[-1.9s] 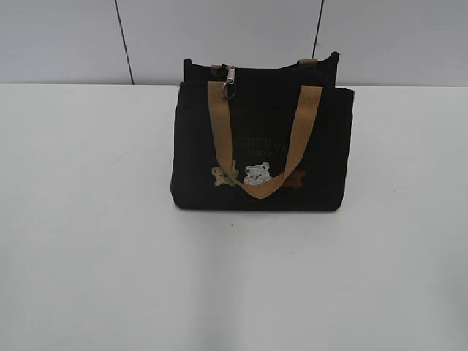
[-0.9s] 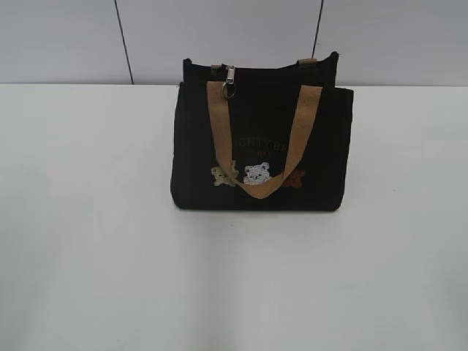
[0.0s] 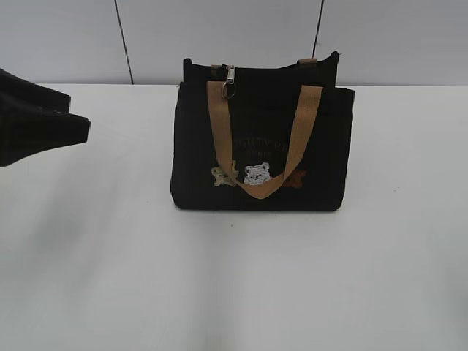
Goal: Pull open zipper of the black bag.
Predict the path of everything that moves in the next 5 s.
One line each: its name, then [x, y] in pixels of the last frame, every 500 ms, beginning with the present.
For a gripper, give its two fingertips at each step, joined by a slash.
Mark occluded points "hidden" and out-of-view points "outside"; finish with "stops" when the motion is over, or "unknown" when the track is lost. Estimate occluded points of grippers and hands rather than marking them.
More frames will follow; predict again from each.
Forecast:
left gripper: [88, 130]/[69, 103] [141, 143]/[127, 124] [181, 143]/[165, 126] [202, 142]/[188, 128] [199, 140]/[190, 130] [197, 137]/[192, 132] stops
right gripper: outside outside outside outside outside outside [382, 146]/[403, 119] [277, 112]/[293, 91] [223, 114]/[238, 93] [208, 110]/[224, 91] [212, 101]/[220, 90]

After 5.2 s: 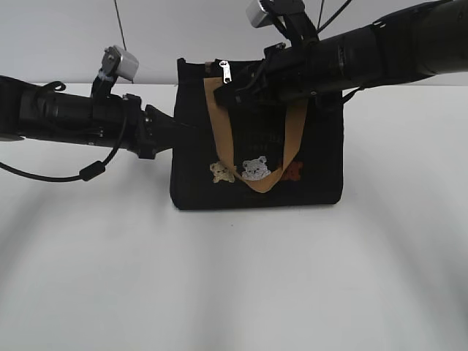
silver zipper pull with ring: [227, 77] [235, 74] [277, 69] [319, 65] [341, 63] hidden hidden hidden hidden hidden hidden
left gripper: [197, 136]/[192, 131] [197, 136]/[192, 131] [198, 137]/[193, 132] [198, 138]/[193, 133] [196, 140]/[190, 133] [192, 141]/[185, 132] [156, 152]/[153, 141] [85, 174]/[90, 162] outside outside outside
right gripper: [216, 97]/[219, 91] [244, 93]/[244, 85] [285, 85]/[285, 77] [327, 77]/[326, 69] [349, 74]/[346, 65] [348, 76]/[345, 66] [361, 94]/[356, 81] [390, 130]/[381, 114] outside outside outside

